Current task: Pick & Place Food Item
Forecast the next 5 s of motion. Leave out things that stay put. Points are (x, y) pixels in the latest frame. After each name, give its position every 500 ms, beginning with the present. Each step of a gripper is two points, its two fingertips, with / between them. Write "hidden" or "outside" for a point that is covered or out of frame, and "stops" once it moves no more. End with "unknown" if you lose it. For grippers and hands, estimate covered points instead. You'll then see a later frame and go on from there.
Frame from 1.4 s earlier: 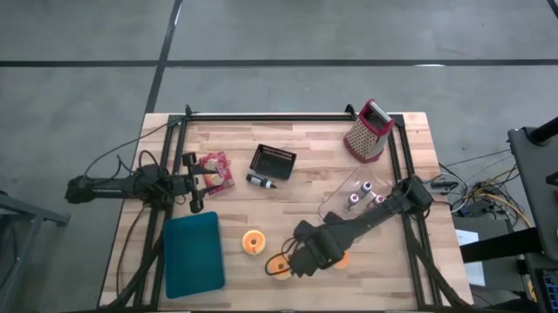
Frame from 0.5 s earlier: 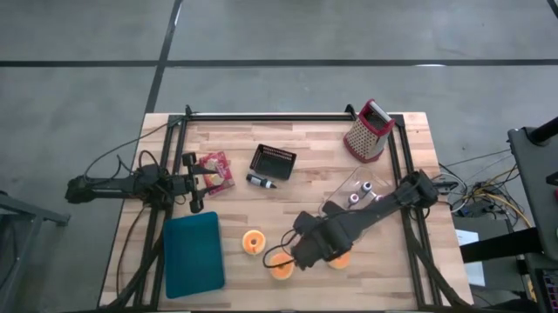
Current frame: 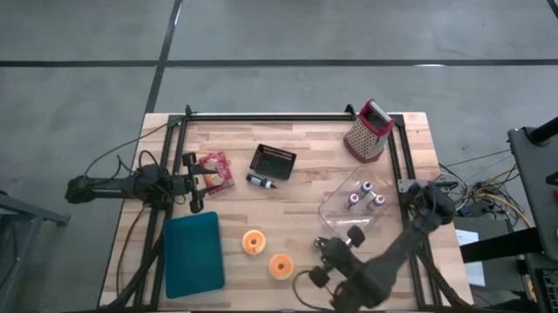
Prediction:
robot's right gripper: (316, 238)/(318, 236) (323, 247)/(324, 245) (319, 249)/(324, 243) (318, 250)/(324, 243) (317, 251)/(322, 244) (316, 252)/(321, 245) (314, 249)/(319, 242) (315, 249)/(319, 243) (314, 254)/(318, 247) (316, 244)/(322, 236) (317, 242)/(323, 235)

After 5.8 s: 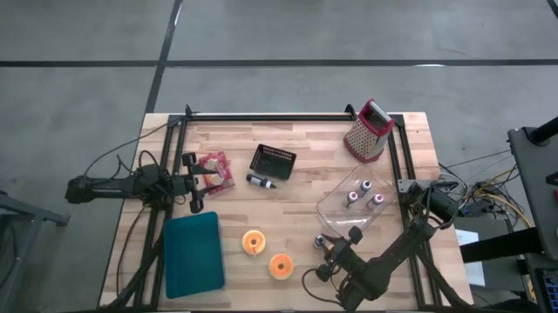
small dark bottle with silver cap: (319, 242) (318, 243) (316, 243) (321, 235) (333, 220) (345, 211) (345, 209) (341, 213) (340, 215) stops
robot's right gripper: (318, 238)/(321, 234) (318, 238)/(320, 237) (315, 240)/(316, 239) (320, 232)/(321, 230) (336, 213)/(337, 211) (345, 204)/(347, 203) (347, 203)/(349, 201) (343, 205)/(344, 204) (341, 207)/(343, 206) (340, 208)/(342, 207) (337, 209)/(343, 206)

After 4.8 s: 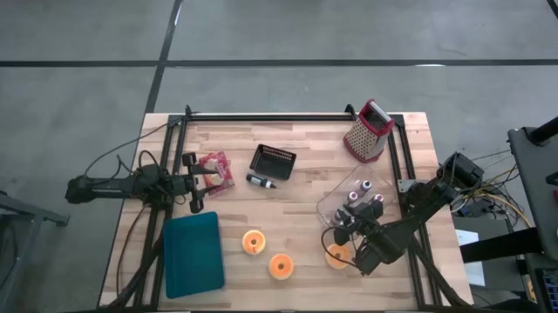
robot's right gripper: (338, 209)/(343, 206) (337, 208)/(342, 204) (336, 206)/(341, 202) (317, 214)/(321, 208) (294, 198)/(296, 188) (278, 184)/(279, 176) (272, 186)/(274, 178) (276, 192)/(277, 184) (271, 195)/(272, 188) stops

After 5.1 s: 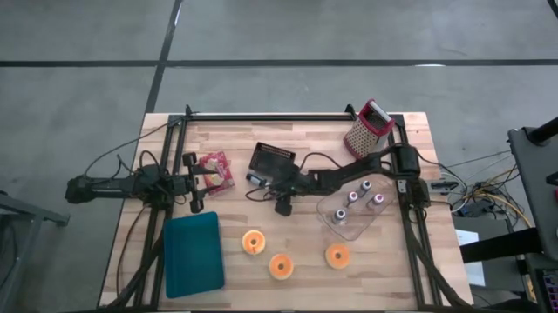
small dark bottle with white label: (260, 182) (259, 182) (259, 182) (258, 182) (260, 183) (269, 186) (290, 187) (309, 189) (336, 200) (352, 211) (358, 217)
robot's right gripper: (270, 193)/(272, 185) (270, 190)/(272, 184) (271, 188)/(272, 185) (272, 187)/(272, 186) (274, 187)/(275, 186) (279, 188)/(279, 186) (309, 187)/(310, 186) (328, 191)/(329, 189) (346, 204)/(347, 204) (369, 217)/(372, 216) (371, 222)/(373, 221)

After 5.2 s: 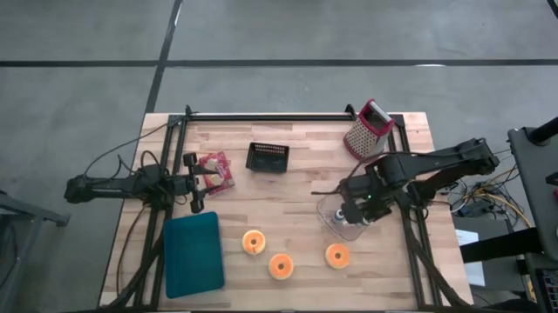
robot's right gripper: (369, 223)/(372, 222) (365, 218)/(368, 217) (366, 223)/(368, 222) (364, 221)/(367, 220) (364, 221)/(366, 220) (361, 221)/(369, 218) (359, 221)/(368, 218) (348, 207)/(356, 204) (308, 188)/(311, 181) (282, 191)/(284, 184) (275, 171)/(275, 164)

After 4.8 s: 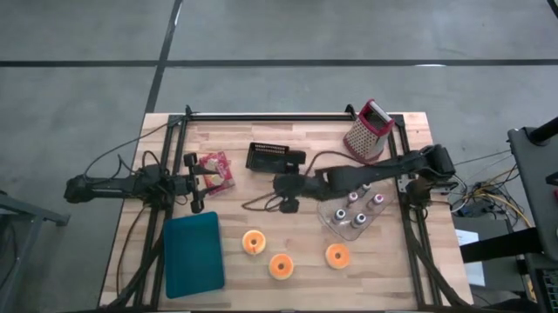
robot's right gripper: (274, 180)/(275, 172) (268, 171)/(268, 164) (265, 173)/(265, 166) (246, 175)/(243, 167) (244, 182)/(241, 174) (240, 185)/(237, 177) (254, 174)/(252, 165) (281, 155)/(281, 145) (286, 154)/(286, 145) stops

